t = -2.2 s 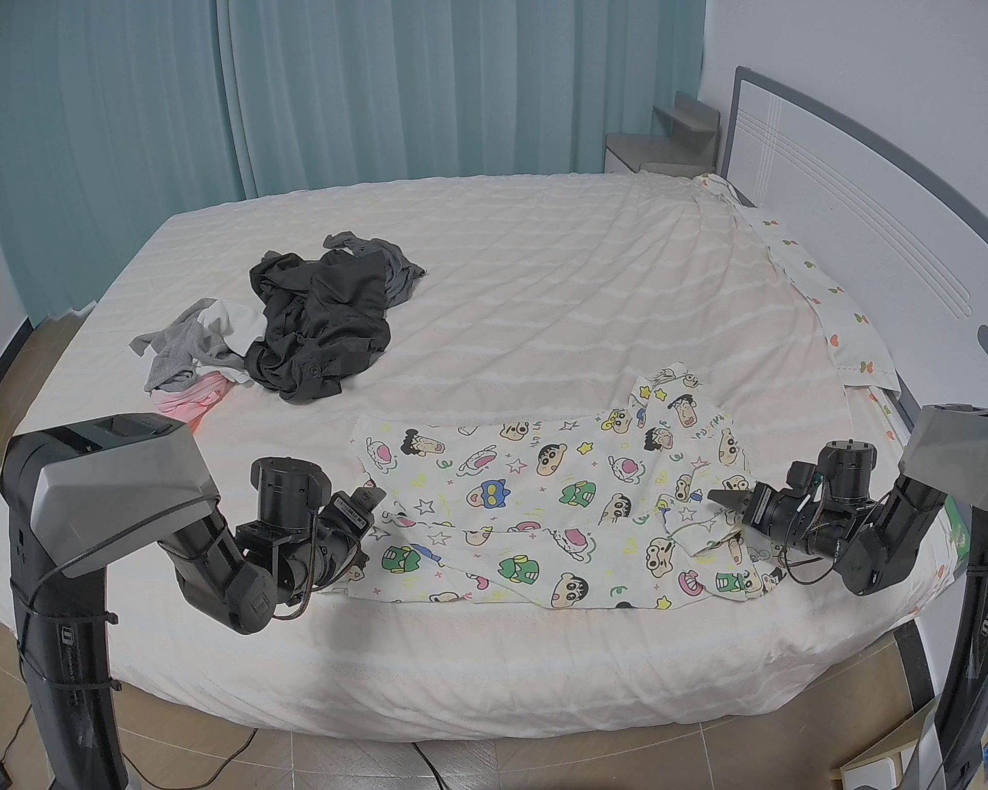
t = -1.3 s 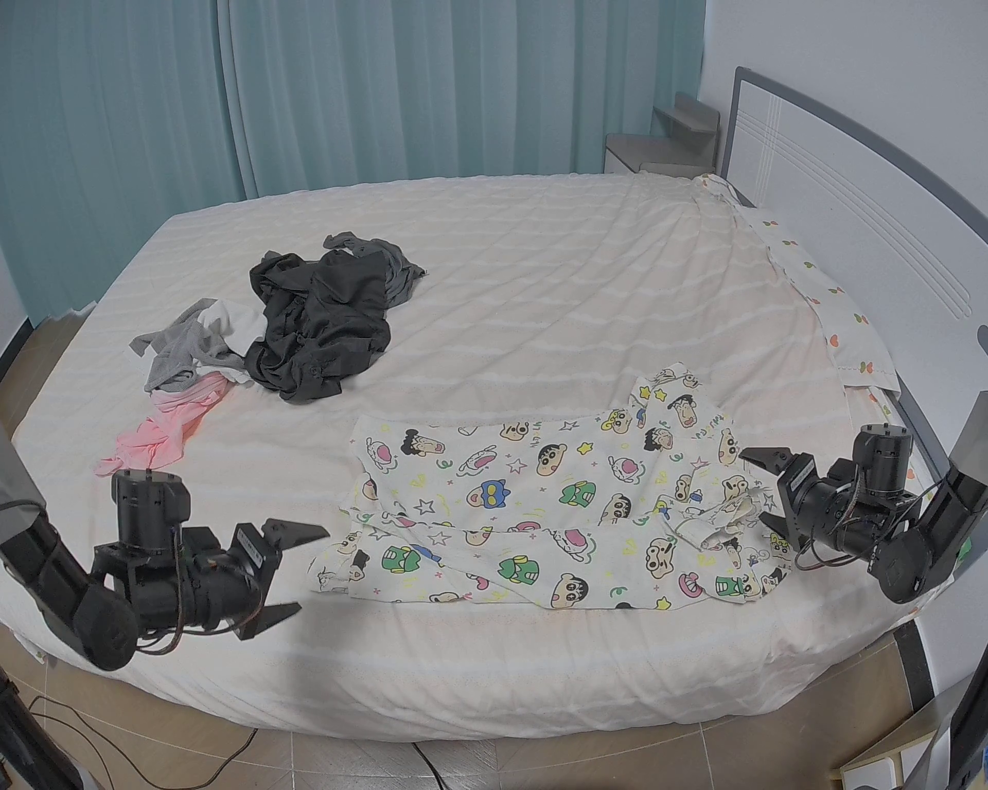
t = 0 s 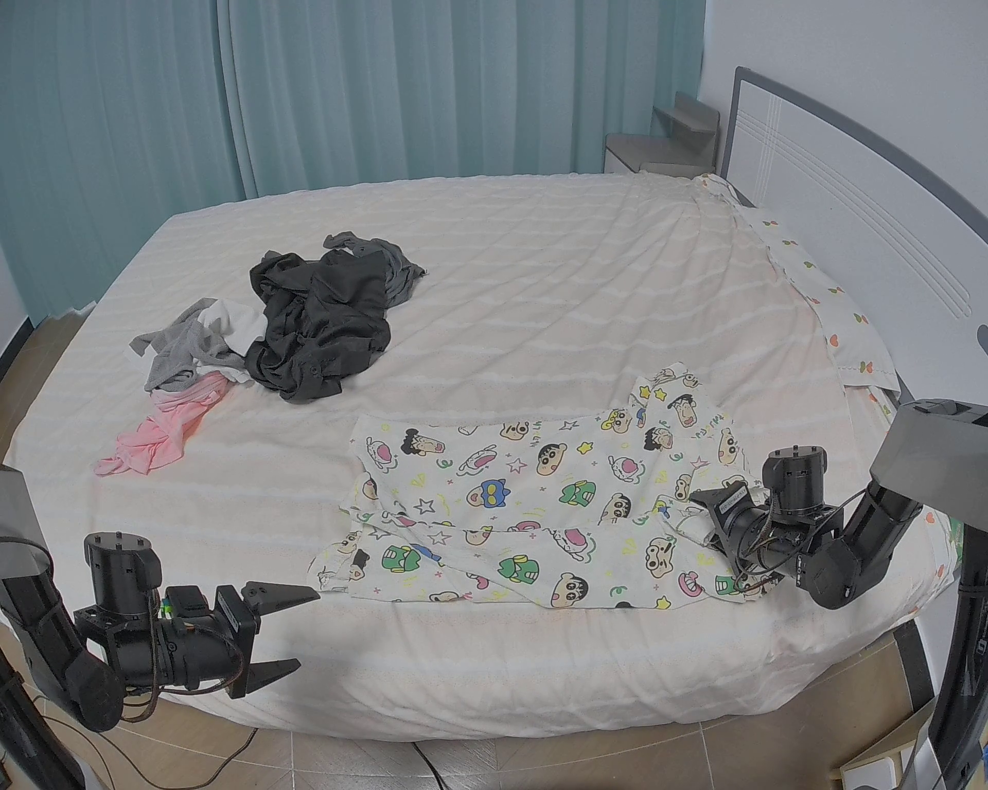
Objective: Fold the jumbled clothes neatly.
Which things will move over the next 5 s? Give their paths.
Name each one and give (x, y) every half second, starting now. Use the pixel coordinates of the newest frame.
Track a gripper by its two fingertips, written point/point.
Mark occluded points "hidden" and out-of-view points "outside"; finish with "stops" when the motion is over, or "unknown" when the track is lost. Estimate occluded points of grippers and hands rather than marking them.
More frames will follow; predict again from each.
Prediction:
robot's right gripper: (696, 498)/(707, 524) (707, 507)/(708, 509) (711, 471)/(712, 474) (710, 483)/(711, 485) (706, 545)/(708, 548) (683, 557)/(724, 610) (738, 519)/(775, 567) (736, 505)/(769, 550) (723, 523)/(757, 565) (741, 543)/(742, 545) (738, 540)/(740, 541)

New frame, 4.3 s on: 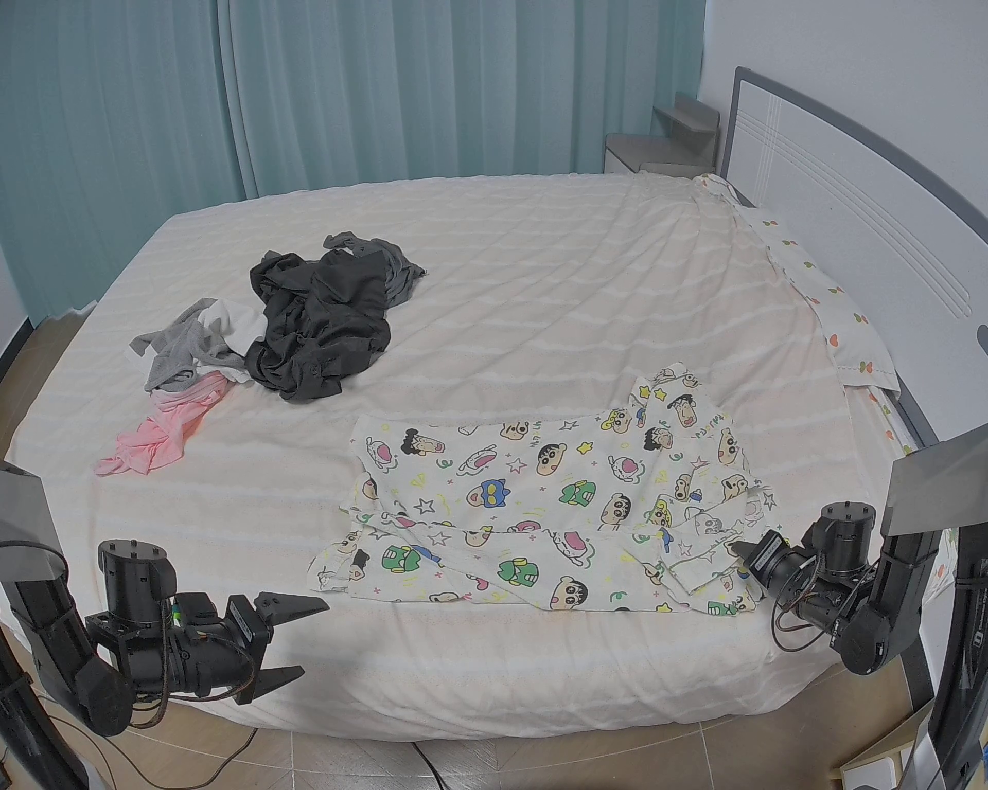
robot's left gripper: (300, 667)/(322, 605) (300, 667)/(321, 605) (300, 667)/(321, 605) (300, 667)/(321, 605) (300, 667)/(321, 605) (300, 667)/(321, 605) (300, 667)/(321, 605) (300, 667)/(321, 606) (300, 667)/(321, 606) (300, 665)/(321, 603) (298, 651)/(316, 586)
robot's right gripper: (738, 541)/(743, 547) (739, 539)/(741, 540) (742, 529)/(744, 531) (752, 521)/(754, 523) (738, 557)/(740, 559) (715, 541)/(726, 547) (711, 526)/(760, 559) (704, 559)/(746, 590) (678, 521)/(712, 556) (701, 516)/(733, 555) (717, 481)/(743, 527)

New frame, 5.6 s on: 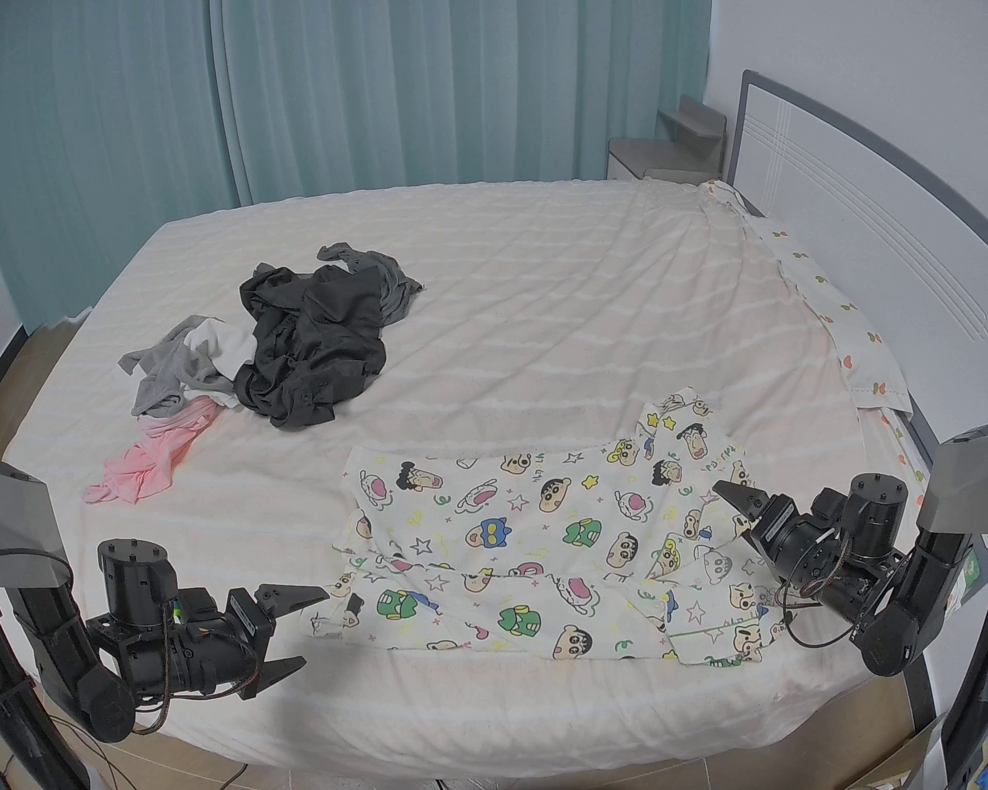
white cartoon-print shirt: (565, 546) (556, 566) (538, 583) (498, 591) (497, 596) (497, 596) (497, 595) (497, 594) (497, 589) (497, 583) (497, 578)
robot's left gripper: (301, 656)/(321, 593) (302, 656)/(321, 593) (303, 656)/(323, 593) (266, 572)/(300, 527) (237, 512)/(295, 496) (255, 491)/(310, 477) (286, 505)/(338, 488) (317, 492)/(319, 491) (313, 467)/(315, 466) (308, 445)/(310, 443) (306, 440)/(309, 438)
robot's right gripper: (718, 480)/(745, 525) (718, 481)/(745, 526) (717, 482)/(745, 528) (717, 482)/(745, 528) (713, 489)/(742, 533) (700, 506)/(736, 545) (701, 501)/(740, 536) (686, 480)/(734, 508) (650, 451)/(699, 472) (616, 466)/(666, 484) (633, 470)/(641, 473)

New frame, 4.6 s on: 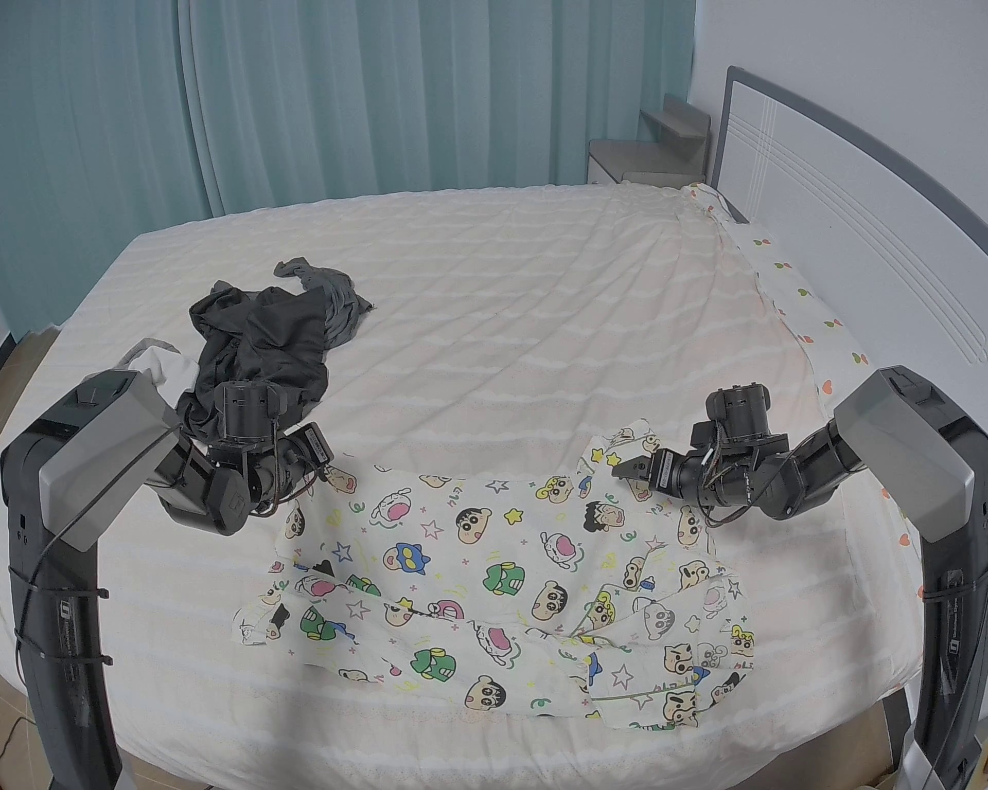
white cartoon-print shirt: (497, 582) (497, 577) (497, 572) (498, 567) (499, 563) (500, 562) (501, 581) (503, 600) (503, 611) stops
robot's left gripper: (307, 444)/(310, 442) (305, 439)/(307, 438) (300, 430)/(303, 428) (292, 421)/(295, 419) (292, 418)/(295, 417) (289, 433)/(292, 432) (290, 465)/(292, 463) (290, 512)/(293, 511) (291, 540)/(294, 539) (278, 556)/(313, 545) (245, 561)/(294, 525)
robot's right gripper: (612, 465)/(663, 483) (639, 468)/(641, 469) (654, 448)/(656, 449) (666, 434)/(668, 435) (673, 427)/(674, 428) (677, 449)/(679, 450) (685, 501)/(687, 501) (683, 568)/(685, 567) (677, 605)/(679, 605) (661, 623)/(690, 619) (683, 603)/(732, 599)

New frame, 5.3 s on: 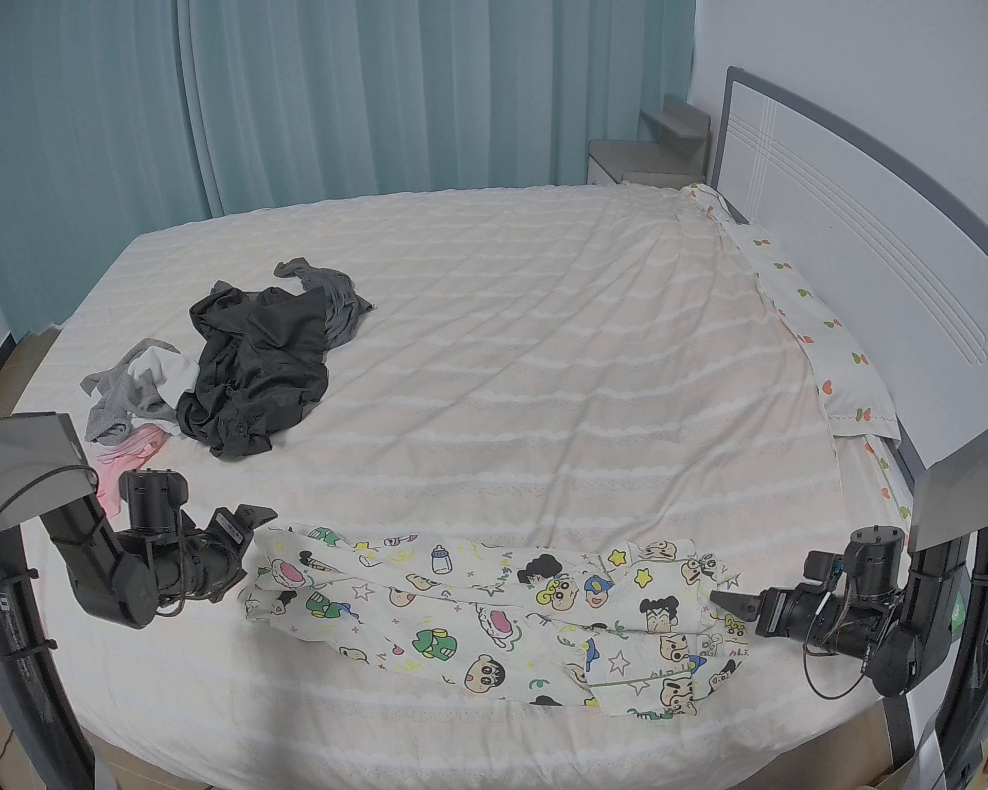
robot's left gripper: (245, 573)/(268, 515) (256, 590)/(257, 521) (257, 608)/(264, 553) (264, 620)/(271, 565) (264, 621)/(271, 566) (264, 623)/(272, 568) (265, 627)/(275, 575) stops
robot's right gripper: (719, 580)/(765, 583) (687, 512)/(742, 521) (615, 527)/(685, 521) (599, 554)/(669, 541) (634, 547)/(637, 546) (615, 553)/(657, 545) (596, 568)/(668, 553) (629, 557)/(632, 557) (606, 561)/(610, 561) (581, 582)/(619, 572) (608, 556)/(684, 544)

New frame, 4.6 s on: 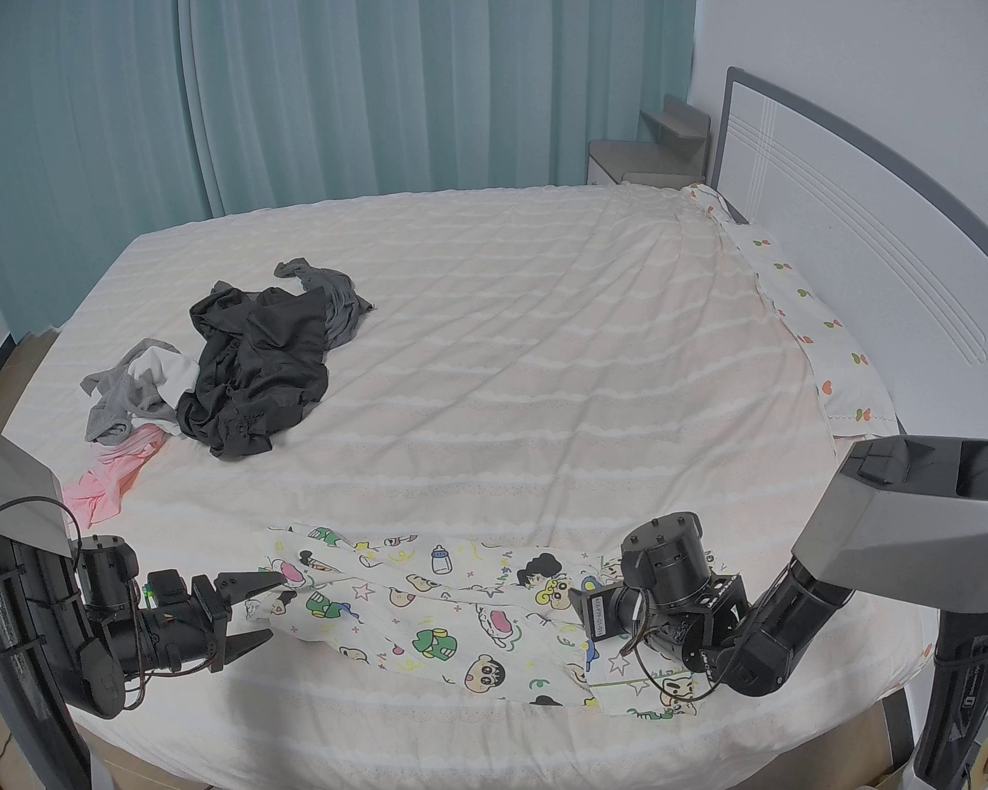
robot's left gripper: (267, 629)/(278, 578) (267, 629)/(278, 578) (267, 630)/(278, 578) (267, 630)/(278, 578) (267, 630)/(278, 579) (270, 632)/(287, 585) (273, 640)/(291, 593) stops
robot's right gripper: (567, 582)/(633, 565) (617, 553)/(691, 547) (621, 568)/(679, 568) (652, 569)/(655, 569) (672, 556)/(674, 556) (691, 581)/(693, 581) (694, 593)/(709, 595) (662, 542)/(729, 543) (575, 578)/(646, 568) (548, 588)/(617, 576) (656, 513)/(715, 524)

